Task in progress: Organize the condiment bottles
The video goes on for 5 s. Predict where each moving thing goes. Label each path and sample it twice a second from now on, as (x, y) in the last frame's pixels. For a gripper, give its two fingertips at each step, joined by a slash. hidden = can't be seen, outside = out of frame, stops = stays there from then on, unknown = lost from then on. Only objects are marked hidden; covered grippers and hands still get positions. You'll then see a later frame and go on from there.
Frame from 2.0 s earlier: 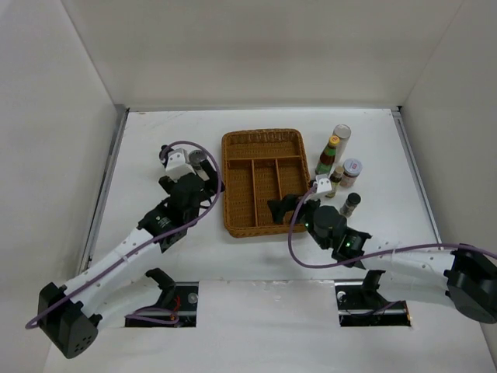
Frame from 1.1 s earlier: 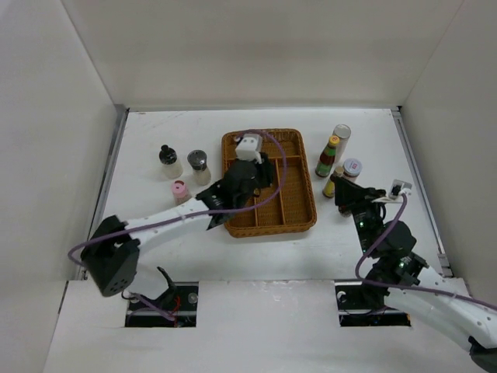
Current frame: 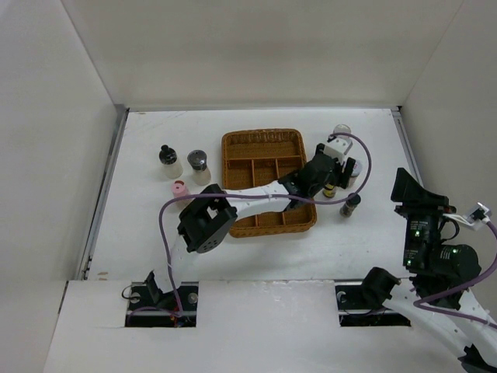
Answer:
small yellow-label bottle: (334, 183) (334, 183) (313, 168) hidden (239, 143) hidden hidden hidden (238, 144) stops
robot's left gripper: (338, 162)/(353, 169) (340, 170)/(345, 173) (311, 153)/(317, 156) (224, 122)/(231, 121) (235, 132)/(241, 131) (232, 134)/(251, 132) (226, 118)/(253, 114) (242, 171)/(249, 171) (244, 180)/(251, 180) (226, 175)/(235, 174) (216, 177)/(225, 175)
robot's right gripper: (401, 167)/(408, 174) (401, 168)/(408, 175) (387, 168)/(394, 174) (320, 181)/(334, 182) (320, 185)/(334, 186) (320, 186)/(336, 187) (339, 185)/(349, 188) (350, 190)/(369, 200) (349, 193)/(361, 199) (315, 167)/(329, 169) (257, 124)/(270, 124)

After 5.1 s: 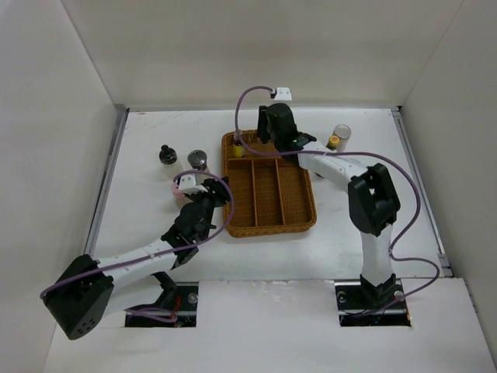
red sauce bottle with green label and yellow cap: (327, 156) (327, 156) (327, 156) (327, 156) (327, 156) (328, 156) (331, 152) (307, 117) (292, 134) (291, 136) (289, 137)
robot's left gripper: (217, 178)/(226, 176) (219, 179)/(228, 177) (220, 179)/(229, 177) (221, 180)/(230, 178) (222, 180)/(231, 179) (223, 182)/(232, 180) (224, 182)/(233, 181) stops
robot's right gripper: (260, 123)/(272, 122) (259, 134)/(271, 134) (257, 142)/(275, 141) (283, 123)/(299, 123) (326, 135)/(347, 140) (328, 136)/(338, 138) (330, 129)/(341, 130) (306, 87)/(317, 88) (287, 114)/(297, 114) (287, 117)/(297, 117) (284, 117)/(294, 117)

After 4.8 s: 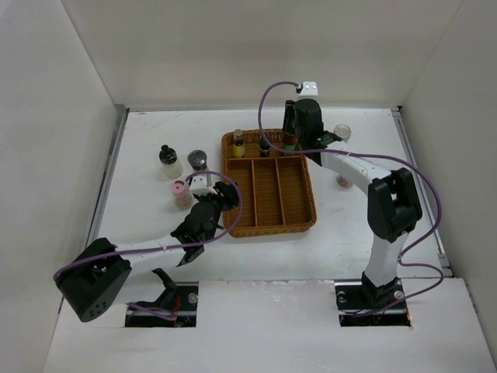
robot's right gripper: (286, 116)/(297, 116) (280, 120)/(294, 120) (279, 116)/(300, 117) (286, 122)/(306, 123) (285, 138)/(305, 138) (281, 144)/(295, 142) (283, 128)/(293, 128) (281, 118)/(291, 118) (278, 124)/(291, 123) (275, 119)/(295, 118) (314, 109)/(326, 111)

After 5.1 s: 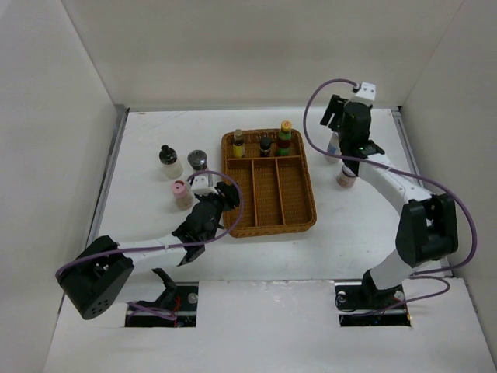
tall white shaker with silver lid: (338, 144) (338, 144) (325, 148) (292, 161) (290, 165) stops
robot's left gripper: (226, 185)/(236, 183) (226, 185)/(237, 184) (228, 185)/(239, 184) (229, 185)/(239, 184) (229, 185)/(239, 184) (229, 185)/(240, 184) (231, 185)/(242, 185) (232, 186)/(242, 185) (233, 184)/(244, 183) (197, 170)/(216, 163) (170, 190)/(191, 179)
robot's right gripper: (327, 109)/(347, 114) (331, 131)/(350, 136) (325, 138)/(344, 141) (291, 151)/(309, 151) (282, 155)/(304, 155) (338, 147)/(362, 158) (343, 163)/(363, 172) (339, 164)/(358, 171) (295, 182)/(315, 182) (289, 196)/(308, 193) (284, 184)/(311, 182)

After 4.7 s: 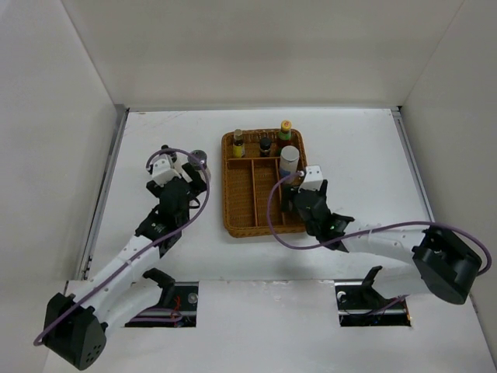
pink-capped spice jar: hidden hidden (211, 176) (252, 170) (269, 172) hidden (266, 177) (266, 177) (266, 177) hidden hidden
robot's left gripper: (178, 183)/(198, 173) (170, 194)/(186, 186) (202, 173)/(213, 170) (254, 165)/(265, 164) (264, 154)/(275, 154) (262, 164)/(273, 164) (252, 170)/(270, 169) (193, 157)/(216, 148) (193, 161)/(209, 155) (199, 156)/(216, 153) (258, 182)/(275, 186)
robot's right gripper: (284, 192)/(309, 190) (282, 188)/(309, 185) (287, 187)/(313, 185) (304, 182)/(329, 185) (306, 181)/(331, 185) (306, 181)/(331, 185) (305, 181)/(330, 185) (302, 184)/(327, 186) (300, 185)/(325, 187) (299, 185)/(324, 187) (312, 180)/(335, 185)

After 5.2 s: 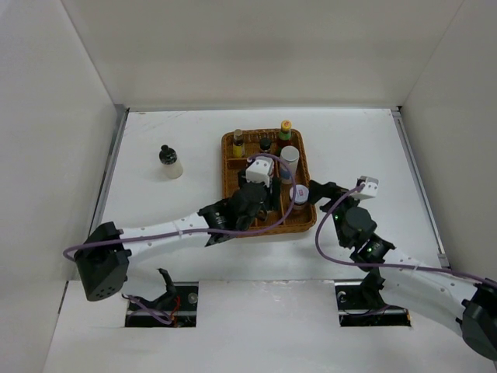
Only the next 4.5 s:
white bottle with black knob cap: (170, 162) (170, 162) (170, 162) hidden hidden hidden (238, 167) hidden (239, 173) (239, 173)
robot's left gripper: (264, 185)/(281, 189) (265, 191)/(284, 195) (211, 155)/(236, 149) (162, 164)/(183, 153) (162, 158)/(179, 149) (174, 153)/(188, 147) (231, 160)/(247, 159) (233, 166)/(247, 165) (214, 156)/(241, 150) (167, 199)/(188, 183)
robot's right gripper: (312, 180)/(335, 185) (312, 180)/(335, 186) (311, 180)/(334, 186) (306, 184)/(328, 189) (305, 185)/(327, 189) (305, 185)/(327, 189) (305, 185)/(327, 189) (306, 184)/(329, 189) (311, 181)/(334, 187) (325, 176)/(347, 185)

